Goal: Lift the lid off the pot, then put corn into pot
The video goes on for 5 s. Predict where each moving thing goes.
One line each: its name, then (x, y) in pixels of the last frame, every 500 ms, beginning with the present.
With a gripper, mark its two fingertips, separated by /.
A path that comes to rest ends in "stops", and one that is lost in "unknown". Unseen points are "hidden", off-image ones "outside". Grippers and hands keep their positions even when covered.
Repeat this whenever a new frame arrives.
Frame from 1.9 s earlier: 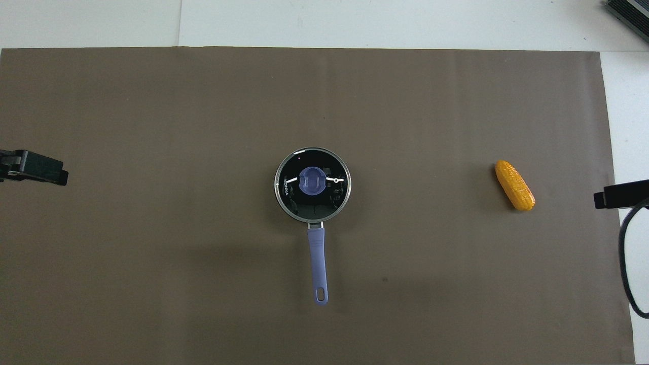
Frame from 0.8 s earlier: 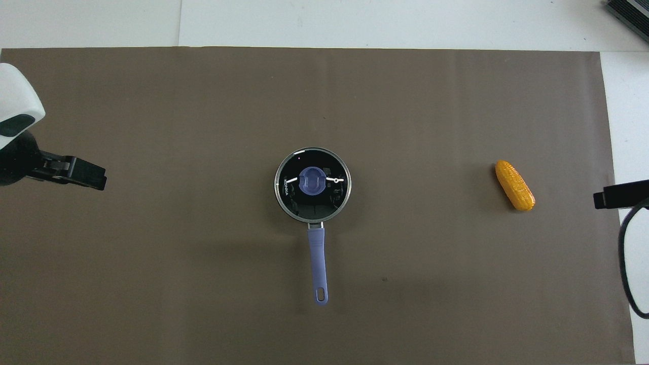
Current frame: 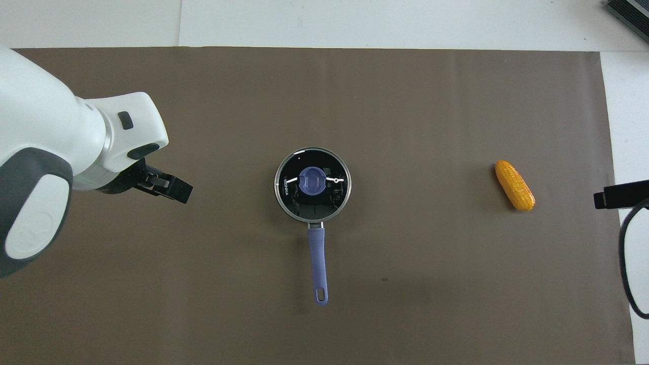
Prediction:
glass lid with blue knob: (312, 185) (312, 185) (312, 185) (312, 185) (312, 185) (312, 185) (312, 185) (310, 184) (293, 178) (245, 166) (189, 161)
robot's left gripper: (180, 193)/(131, 176) (239, 187)/(195, 171) (295, 186)/(252, 178) (330, 182)/(290, 182) (335, 174)/(295, 177) (333, 179)/(293, 182) (325, 180)/(300, 182) (324, 180)/(299, 182) (307, 169)/(280, 172) (257, 160)/(228, 160) (201, 155)/(171, 152)
robot's right gripper: outside/(601, 200) outside/(601, 201) outside/(601, 201) outside/(601, 201) outside/(601, 201) outside/(601, 201) outside/(601, 201) outside/(602, 201) outside/(599, 199) (583, 168)/(534, 170) (534, 158)/(496, 168)

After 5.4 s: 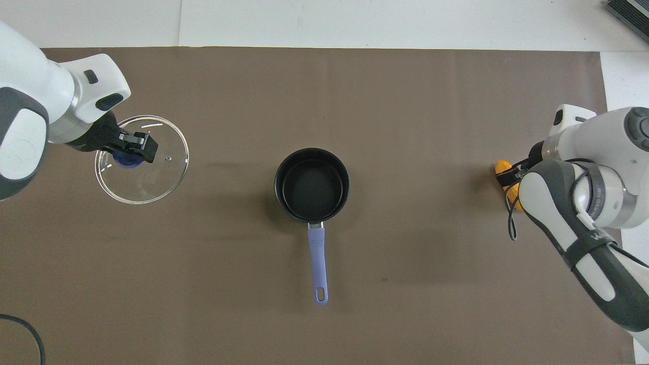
glass lid with blue knob: (142, 159) (117, 172) (110, 186) (111, 198) (116, 204) (117, 207) (118, 212) stops
yellow corn cob: (515, 186) (518, 184) (520, 183) (519, 181) (522, 170) (533, 161) (517, 163) (431, 180) (355, 186) (315, 187) (304, 187)
robot's left gripper: (150, 156)/(120, 151) (121, 170)/(93, 164) (104, 184)/(81, 178) (115, 200)/(93, 194) (117, 203)/(95, 197) (118, 207)/(96, 201) (122, 213)/(98, 207) (116, 198)/(81, 189) (108, 179)/(68, 174) (122, 166)/(79, 168) (110, 163)/(61, 170)
robot's right gripper: (530, 159)/(500, 177) (530, 168)/(503, 187) (529, 169)/(504, 187) (518, 175)/(507, 183) (521, 165)/(509, 171) (530, 155)/(515, 160) (529, 157)/(512, 161) (434, 177)/(415, 177) (355, 185)/(337, 184) (318, 182)/(301, 181) (314, 182)/(299, 181)

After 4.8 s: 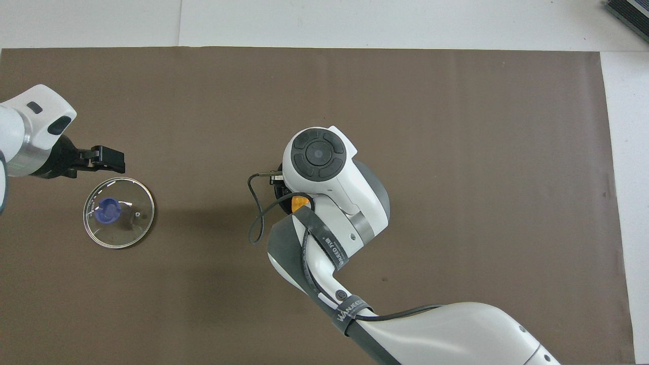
robot's left gripper: (119, 167)/(74, 172) (91, 159)/(38, 167) (67, 162)/(8, 171) (63, 164)/(3, 170) (63, 167)/(4, 169) (63, 169)/(4, 167) (61, 173)/(2, 171) stops
robot's right gripper: (312, 184)/(296, 183) (316, 182)/(300, 182) (315, 185)/(300, 185) (317, 188)/(302, 187) (328, 182)/(292, 182) (375, 144)/(333, 143) (462, 130)/(413, 128) (529, 136)/(473, 134) (583, 151)/(521, 145) outside/(589, 158) outside/(592, 174)

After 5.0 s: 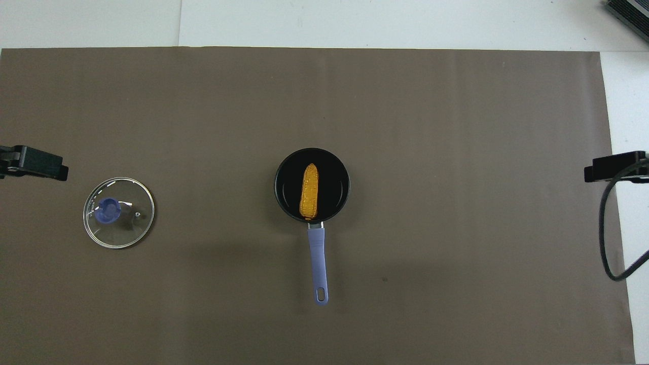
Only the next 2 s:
robot's right gripper: outside/(590, 174) (642, 180)/(581, 178) (632, 185)/(572, 186) stops

